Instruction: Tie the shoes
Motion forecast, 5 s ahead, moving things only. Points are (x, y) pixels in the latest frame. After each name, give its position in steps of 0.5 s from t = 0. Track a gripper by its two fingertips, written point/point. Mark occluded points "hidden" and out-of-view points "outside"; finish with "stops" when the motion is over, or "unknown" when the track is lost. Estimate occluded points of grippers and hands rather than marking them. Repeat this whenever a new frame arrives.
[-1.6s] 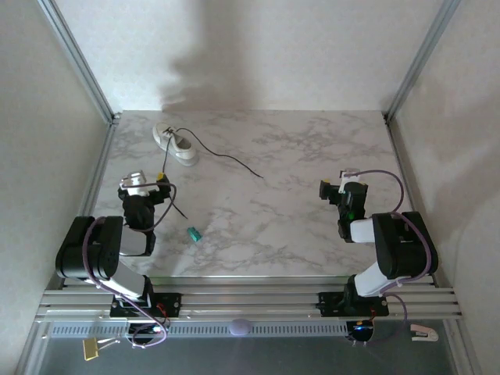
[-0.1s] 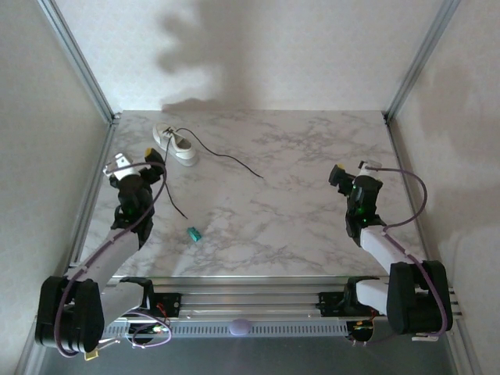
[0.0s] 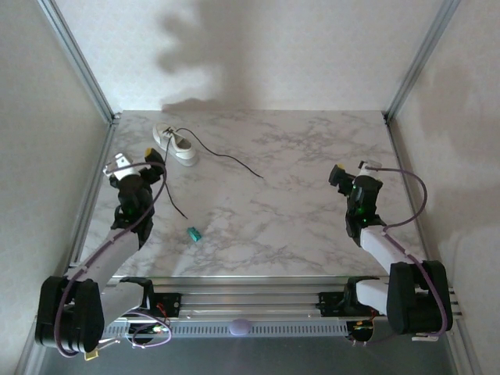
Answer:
white shoe: (175, 145) (175, 145) (175, 145) (175, 145) (179, 144) (183, 144) (184, 145) (185, 145) (191, 147) (221, 159) (255, 182)
black shoelace: (194, 159) (194, 159) (194, 159) (194, 159) (195, 159) (196, 159) (197, 159) (198, 159) (202, 160) (231, 164) (262, 177)
robot's left gripper: (123, 165)/(148, 150) (152, 159)/(173, 143) (166, 157)/(182, 143) (171, 152)/(183, 142) (176, 147)/(177, 147) (180, 149)/(180, 149) (180, 149)/(181, 149) (182, 150)/(182, 149) (184, 150)/(184, 150) (213, 158)/(214, 158) (251, 185)/(252, 184)
robot's right gripper: (341, 167)/(367, 177) (302, 168)/(327, 176) (277, 189)/(305, 187) (286, 195)/(315, 193) (265, 179)/(285, 174) (251, 167)/(263, 164) (255, 176)/(264, 173) (257, 178)/(265, 175) (261, 178)/(261, 178) (302, 156)/(302, 156) (338, 165)/(338, 165)

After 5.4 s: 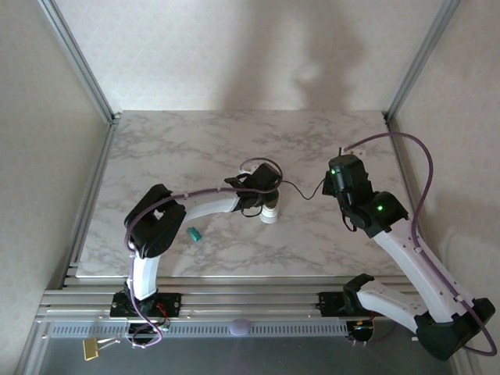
black shoelace: (269, 187) (261, 187) (254, 187) (249, 188) (246, 188) (243, 188) stops
robot's left gripper: (263, 195)/(273, 191) (240, 180)/(263, 173) (191, 188)/(212, 178) (201, 190)/(223, 187) (208, 183)/(228, 184) (176, 193)/(196, 184) (169, 201)/(189, 191) (157, 201)/(175, 187) (148, 205)/(160, 188) stops
robot's right gripper: (340, 172)/(340, 172) (322, 170)/(322, 170) (287, 166)/(287, 166) (264, 169)/(264, 169) (245, 168)/(245, 168) (226, 161)/(226, 161) (223, 165)/(223, 165) (220, 169)/(231, 165) (185, 194)/(195, 182) (191, 206)/(200, 193) (195, 208)/(202, 195)

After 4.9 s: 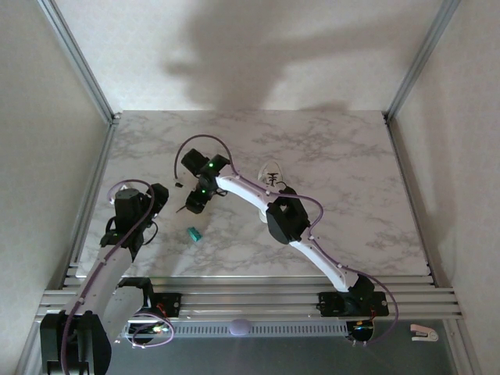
black shoelace: (241, 188) (241, 188) (243, 187) (248, 186) (260, 191) (266, 193) (265, 192) stops
robot's left gripper: (150, 205)/(161, 189) (150, 206)/(160, 190) (150, 201)/(161, 186) (170, 195)/(183, 183) (209, 188)/(223, 181) (247, 181)/(261, 179) (260, 181)/(273, 180) (261, 180)/(274, 178) stops
robot's right gripper: (194, 208)/(203, 194) (199, 200)/(200, 200) (204, 202)/(204, 202) (229, 196)/(229, 196) (274, 209)/(274, 209) (307, 217)/(307, 217) (301, 214)/(301, 214) (295, 211)/(295, 211) (292, 209)/(292, 209) (287, 208)/(287, 208) (285, 201)/(285, 201)

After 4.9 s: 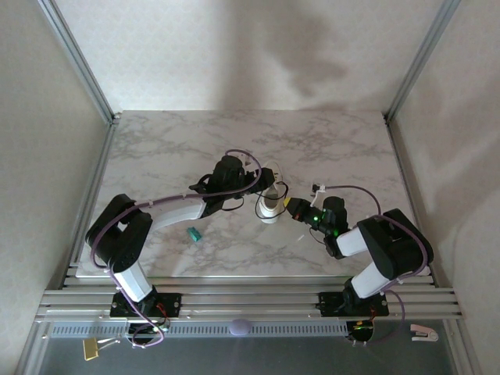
robot's left gripper: (259, 179)/(273, 175) (259, 178)/(273, 173) (259, 178)/(273, 173) (259, 178)/(273, 174) (266, 172)/(280, 168) (271, 177)/(284, 173) (280, 179)/(283, 178) (281, 178)/(282, 178) (282, 179)/(282, 179) (282, 178)/(283, 178) (267, 170)/(279, 168)
robot's right gripper: (285, 200)/(285, 200) (288, 208)/(288, 208) (288, 209)/(288, 209) (294, 207)/(294, 207) (299, 203)/(299, 203) (290, 201)/(290, 201) (287, 201)/(287, 201) (283, 199)/(292, 195) (279, 190)/(285, 187) (282, 190)/(282, 190) (293, 198)/(293, 198)

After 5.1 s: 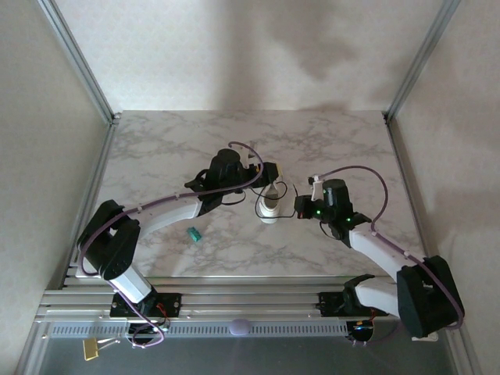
robot's left gripper: (267, 171)/(278, 169) (267, 173)/(278, 171) (267, 175)/(278, 173) (269, 180)/(279, 178) (271, 179)/(280, 175) (276, 177)/(281, 175) (277, 177)/(278, 177) (278, 167)/(278, 167) (278, 166)/(278, 165) (253, 162)/(260, 160) (228, 174)/(242, 171)
robot's right gripper: (295, 201)/(295, 201) (290, 207)/(290, 207) (281, 199)/(281, 199) (278, 196)/(278, 196) (277, 193)/(277, 193) (277, 192)/(277, 192) (279, 197)/(283, 196) (281, 186)/(286, 183) (272, 182)/(277, 180) stops

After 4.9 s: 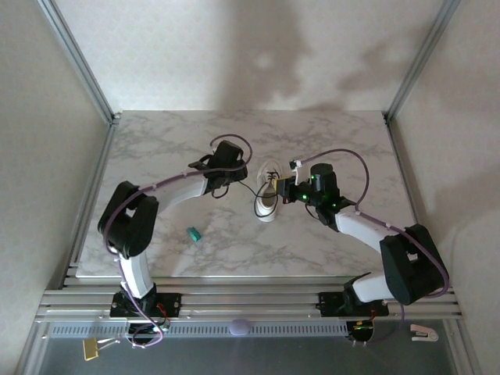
black shoelace: (259, 189) (260, 189) (260, 189) (260, 190) (261, 188) (262, 184) (264, 180) (264, 177) (265, 174) stops
robot's left gripper: (228, 172)/(241, 168) (238, 185)/(250, 177) (242, 192)/(253, 182) (247, 192)/(256, 183) (254, 185)/(254, 184) (243, 167)/(244, 167) (235, 166)/(236, 166) (239, 165)/(239, 164) (241, 157)/(242, 157) (245, 151)/(245, 151) (252, 151)/(252, 151)
robot's right gripper: (275, 182)/(275, 182) (276, 180)/(276, 180) (277, 180)/(277, 180) (277, 181)/(277, 181) (278, 183)/(278, 183) (283, 177)/(283, 177) (289, 164)/(289, 164) (287, 160)/(287, 160) (286, 151)/(286, 151) (285, 150)/(285, 150) (280, 155)/(280, 155)

